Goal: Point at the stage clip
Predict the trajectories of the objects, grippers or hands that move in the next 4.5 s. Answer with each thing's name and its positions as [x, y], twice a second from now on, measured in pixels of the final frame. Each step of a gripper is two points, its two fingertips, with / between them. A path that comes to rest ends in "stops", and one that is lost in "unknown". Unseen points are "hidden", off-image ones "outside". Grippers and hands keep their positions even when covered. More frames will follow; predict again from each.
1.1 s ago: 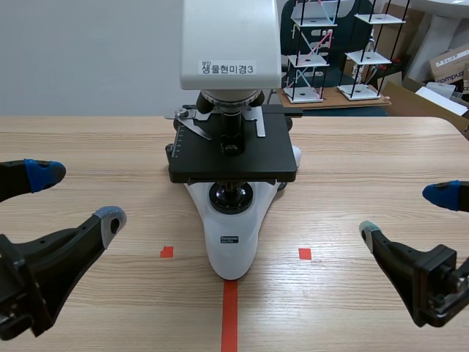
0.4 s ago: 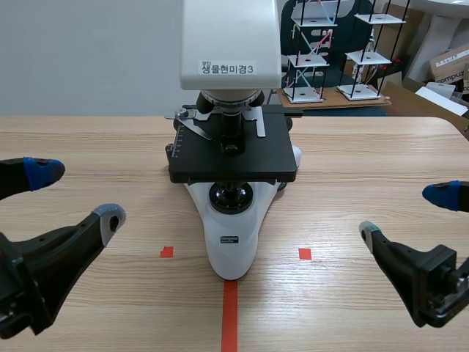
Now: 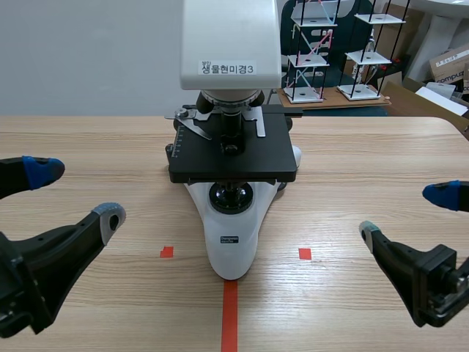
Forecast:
left gripper: [63, 167]/[121, 210] [76, 178]/[103, 197] [88, 118]/[93, 124] [119, 96]/[123, 102] [129, 88]/[133, 93] [136, 95]/[139, 102] [140, 102]/[144, 109] stops

